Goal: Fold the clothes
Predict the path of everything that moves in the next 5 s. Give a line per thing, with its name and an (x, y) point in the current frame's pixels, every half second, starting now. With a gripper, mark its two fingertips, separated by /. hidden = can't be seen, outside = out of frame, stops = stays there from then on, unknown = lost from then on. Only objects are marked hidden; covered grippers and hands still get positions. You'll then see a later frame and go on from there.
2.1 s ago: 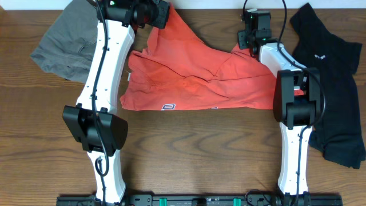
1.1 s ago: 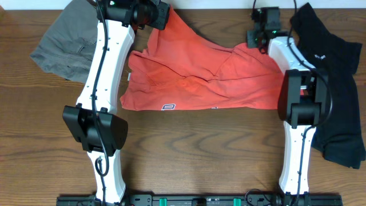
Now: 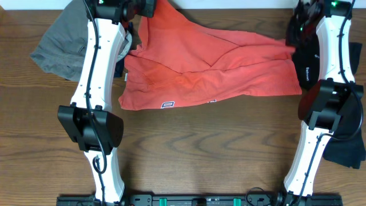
red T-shirt: (201, 66) (200, 67) (200, 67) (201, 68) (201, 68) (204, 63) (208, 52) (209, 54) (210, 64) (210, 69) (210, 69)
robot's left gripper: outside outside (151, 2)/(152, 2) (151, 8)/(152, 8) (152, 9)/(152, 9) (152, 4)/(152, 5) outside (151, 26)/(151, 26) (149, 57)/(150, 57) (138, 71)/(163, 76) (138, 67)/(163, 71)
robot's right gripper: (290, 46)/(290, 46) (279, 53)/(295, 54) (266, 52)/(282, 53) (267, 67)/(282, 70) (272, 63)/(280, 65) (284, 41)/(284, 41) (295, 1)/(295, 1) (292, 25)/(292, 25) (294, 44)/(297, 44) (289, 49)/(306, 51) (298, 69)/(310, 73)

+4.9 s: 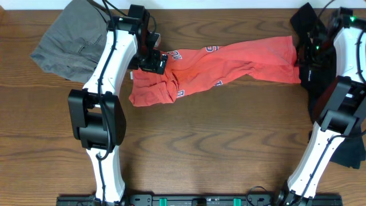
red T-shirt: (210, 69) (210, 69) (210, 69) (210, 69) (210, 69) (210, 69) (210, 69) (217, 71) (228, 72) (210, 73) (210, 73)
robot's right gripper: (297, 66)/(309, 70) (308, 74)/(316, 77) (317, 73)/(327, 79) (309, 53)/(322, 59) (286, 52)/(302, 55) (284, 61)/(301, 64) (288, 66)/(295, 68) (305, 68)/(305, 68) (311, 54)/(311, 54) (255, 53)/(256, 53) (224, 62)/(229, 61)

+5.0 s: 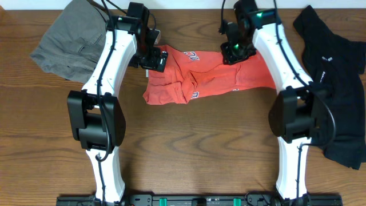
red T-shirt: (210, 73) (210, 73) (210, 73) (210, 73) (210, 73) (208, 73) (202, 72) (197, 72) stops
robot's left gripper: (139, 64)/(163, 69) (143, 67)/(166, 71) stops
robot's right gripper: (224, 62)/(229, 61) (232, 57)/(245, 54) (244, 55)/(256, 54) (235, 67)/(245, 66) (240, 69)/(243, 69) (241, 61)/(241, 61) (206, 59)/(206, 59) (182, 65)/(191, 62) (216, 54)/(221, 52) (234, 67)/(234, 67) (228, 69)/(237, 68)

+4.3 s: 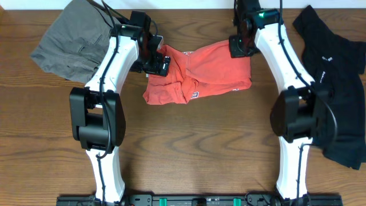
red T-shirt: (198, 72) (198, 72) (199, 72) (200, 72) (203, 72) (210, 72) (208, 74) (197, 76) (186, 77) (188, 78) (196, 78)
robot's left gripper: (144, 69)/(167, 73) (144, 69)/(167, 73) (146, 68)/(169, 71) (148, 77)/(167, 79) (159, 75)/(175, 75) (174, 78)/(184, 77) (179, 82)/(179, 82) (158, 75)/(159, 75) (159, 70)/(159, 70) (195, 67)/(196, 67) (207, 66)/(208, 67)
robot's right gripper: (238, 56)/(238, 56) (233, 70)/(233, 70) (226, 48)/(252, 44) (232, 40)/(261, 35) (233, 41)/(261, 36) (236, 40)/(259, 36) (245, 41)/(245, 41) (231, 52)/(231, 52) (210, 71)/(210, 71) (207, 74)/(207, 74) (206, 67)/(206, 67)

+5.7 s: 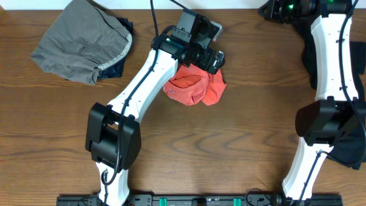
red T-shirt: (193, 77) (193, 77) (193, 77) (194, 76) (198, 70) (200, 68) (200, 68) (199, 68) (199, 68) (211, 63) (218, 60)
robot's left gripper: (202, 49)/(224, 61) (142, 16)/(170, 16) (111, 33)/(138, 29) (107, 35)/(136, 30) stops
robot's right gripper: (258, 13)/(258, 13) (223, 29)/(232, 28) (183, 61)/(198, 52) (189, 59)/(190, 58) (220, 31)/(220, 31) (212, 33)/(233, 27) (184, 46)/(196, 38) (189, 49)/(196, 44) (196, 43)/(196, 43) (239, 29)/(239, 29) (236, 28)/(257, 27)

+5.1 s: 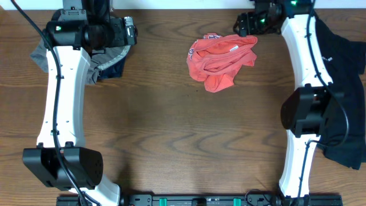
red T-shirt: (220, 60) (220, 60) (220, 60) (220, 60) (222, 60) (230, 64) (230, 64) (231, 64) (228, 65) (206, 70) (179, 78)
robot's left gripper: (108, 36)/(137, 32) (102, 36)/(131, 32) (101, 36)/(131, 32) (102, 37)/(131, 33) (102, 37)/(131, 34) (102, 38)/(131, 35) (102, 40)/(131, 36) (102, 40)/(131, 37) (103, 43)/(132, 40) (104, 47)/(133, 44) (115, 55)/(143, 52)
robot's right gripper: (232, 29)/(250, 27) (194, 53)/(204, 49) (190, 60)/(199, 56) (197, 57)/(197, 57) (241, 50)/(241, 50) (252, 78)/(253, 78) (259, 53)/(278, 54) (247, 51)/(258, 52) (246, 62)/(251, 63) (209, 68)/(214, 68) (216, 44)/(233, 47)

